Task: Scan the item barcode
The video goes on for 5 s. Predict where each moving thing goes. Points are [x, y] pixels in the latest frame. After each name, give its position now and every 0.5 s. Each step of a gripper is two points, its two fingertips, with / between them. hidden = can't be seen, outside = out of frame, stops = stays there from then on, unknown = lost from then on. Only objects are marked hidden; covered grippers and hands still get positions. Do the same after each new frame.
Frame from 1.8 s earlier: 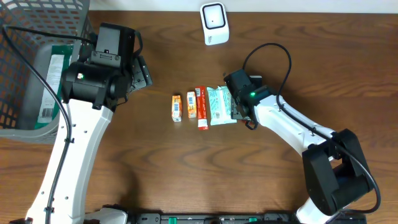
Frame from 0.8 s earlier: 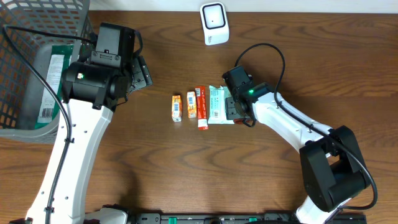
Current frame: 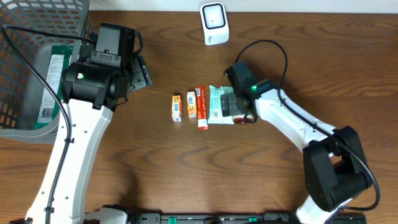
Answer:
robot's left gripper: [109, 81]/[139, 72] [109, 81]/[139, 72] [109, 81]/[139, 72] [109, 81]/[139, 72] [107, 79]/[142, 68] [107, 78]/[142, 67] [46, 44]/[81, 22] outside/[6, 43] [18, 94]/[44, 73] [35, 106]/[59, 87] [37, 114]/[61, 96]
robot's right gripper: [228, 107]/[256, 105] [244, 85]/[275, 85] [287, 85]/[319, 92] stops

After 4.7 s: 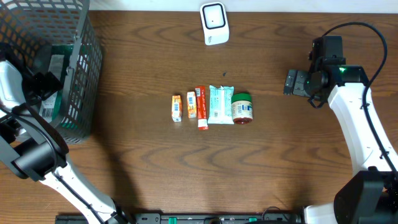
green 3M glove package: [60, 87] [60, 86] [61, 85] [62, 85] [63, 85] [65, 84] [68, 81] [61, 71] [27, 46] [43, 42] [131, 52]
robot's left gripper: [36, 111]/[60, 92] [40, 118]/[64, 99] [53, 110]/[60, 103] [59, 104]/[63, 100] [41, 109]/[61, 94] [52, 110]/[68, 97] [64, 102]/[74, 94] [63, 86]/[64, 85] [13, 61]/[14, 59] [19, 61]/[20, 60] [116, 66]/[117, 66]

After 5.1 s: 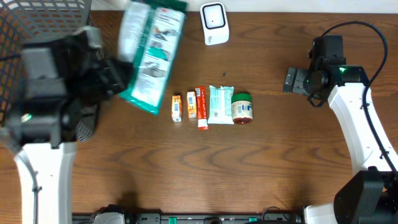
green 3M glove package: [151, 55] [234, 74] [284, 86] [284, 89] [283, 92] stops
robot's left gripper: [130, 68]/[132, 67] [214, 79]/[215, 78] [266, 100]/[268, 100] [264, 98]/[265, 97] [262, 96]/[268, 95] [261, 96]/[277, 94] [193, 75]/[194, 75] [117, 80]/[123, 77] [110, 84]/[138, 74] stops
robot's right gripper: [289, 83]/[320, 90] [294, 87]/[323, 98] [334, 88]/[356, 110] [325, 92]/[346, 111] [321, 90]/[342, 109] [319, 93]/[341, 112] [308, 91]/[330, 109] [305, 90]/[327, 107] [288, 102]/[313, 114] [285, 113]/[285, 113] [277, 126]/[278, 127]

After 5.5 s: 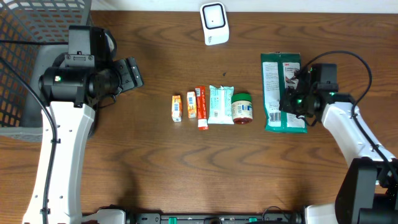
green 3M glove package: [284, 93] [284, 92] [282, 93] [281, 95] [280, 96] [280, 96] [280, 97] [279, 100] [278, 101] stops
robot's right gripper: [281, 102]/[282, 102] [277, 118]/[279, 118] [275, 107]/[275, 107] [269, 114]/[269, 114] [267, 115]/[267, 115] [269, 120]/[269, 120] [265, 131]/[265, 131] [265, 126]/[265, 126] [264, 140]/[264, 140] [262, 139]/[264, 139] [263, 122]/[271, 123]

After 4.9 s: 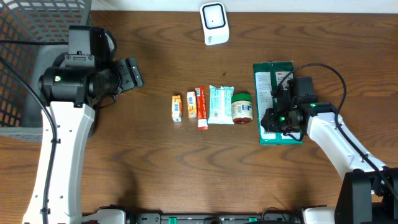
robot's right gripper: [262, 123]/[269, 124] [256, 112]/[283, 113] [256, 109]/[283, 110] [256, 110]/[283, 110] [256, 111]/[283, 111] [256, 111]/[283, 112] [259, 107]/[287, 111] [264, 60]/[297, 64] [231, 84]/[260, 85] [231, 98]/[254, 98] [229, 102]/[252, 101]

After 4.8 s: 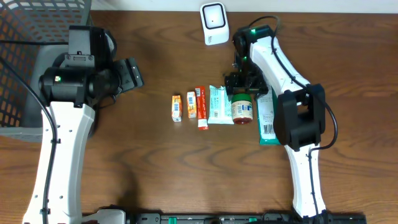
small jar with green lid: [242, 108] [242, 108] [243, 110] [248, 98] [253, 94] [252, 97] [254, 105] hidden hidden hidden hidden
robot's right gripper: [230, 100]/[254, 100] [231, 104]/[254, 102] [235, 105]/[251, 104] [238, 92]/[255, 91] [243, 85]/[262, 84] [240, 82]/[261, 78] [244, 94]/[264, 92] [242, 104]/[260, 103] [241, 103]/[258, 102] [237, 103]/[262, 102] [235, 102]/[264, 100]

